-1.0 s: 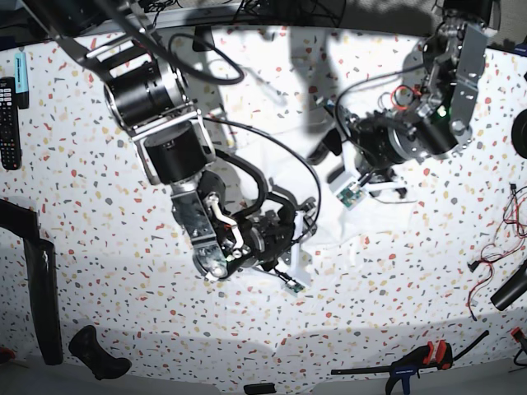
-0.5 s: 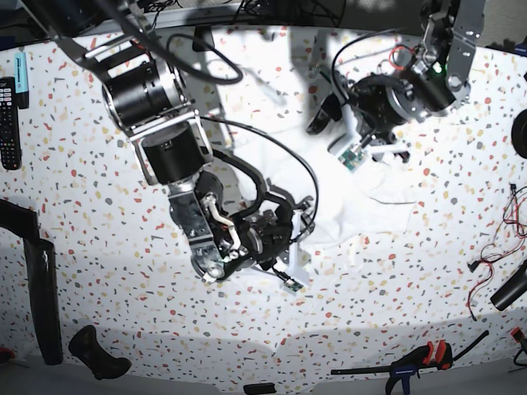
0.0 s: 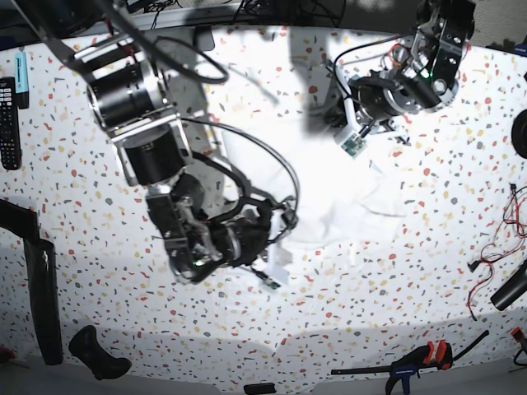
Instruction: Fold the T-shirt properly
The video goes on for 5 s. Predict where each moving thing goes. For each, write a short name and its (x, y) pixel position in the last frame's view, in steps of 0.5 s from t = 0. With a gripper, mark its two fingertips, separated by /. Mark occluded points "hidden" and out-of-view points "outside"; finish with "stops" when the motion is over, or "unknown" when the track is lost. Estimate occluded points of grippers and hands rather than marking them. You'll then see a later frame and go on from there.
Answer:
white T-shirt: (311, 186) (304, 182) (303, 164) (301, 146) (304, 161) (307, 172) (315, 192) stops
robot's left gripper: (330, 118)/(329, 117) (347, 142)/(346, 141) (351, 154)/(350, 153) (350, 172)/(349, 171) (351, 184)/(350, 183) (359, 194)/(358, 193) (369, 232)/(367, 231) (375, 234)/(352, 211) (370, 225)/(344, 205) (342, 154)/(319, 134) (343, 148)/(320, 127)
robot's right gripper: (288, 224)/(274, 237) (253, 204)/(240, 216) (269, 124)/(256, 141) (307, 86)/(295, 106) (294, 127)/(280, 146) (300, 151)/(286, 170) (302, 184)/(286, 203) (308, 183)/(292, 202) (328, 252)/(308, 271) (270, 219)/(252, 230) (286, 244)/(268, 255)

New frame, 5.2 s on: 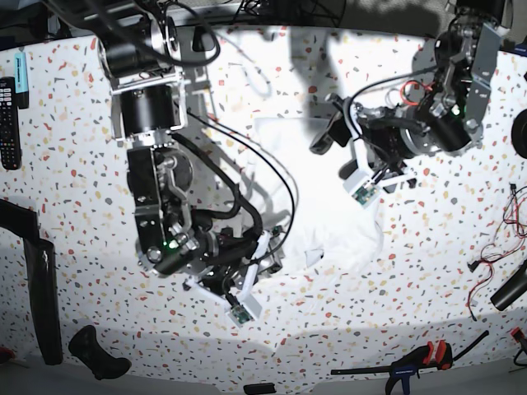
robot's left gripper: (336, 168)/(312, 143) (419, 233)/(384, 213) (477, 171)/(446, 155) (460, 50)/(432, 32) outside outside outside outside outside (407, 16)/(385, 10) (387, 4)/outside
robot's right gripper: (291, 280)/(271, 293) (251, 263)/(228, 278) (174, 147)/(151, 163) (133, 46)/(111, 59) outside outside outside outside (129, 1)/(113, 3) (134, 1)/(119, 3) (142, 0)/(127, 3)

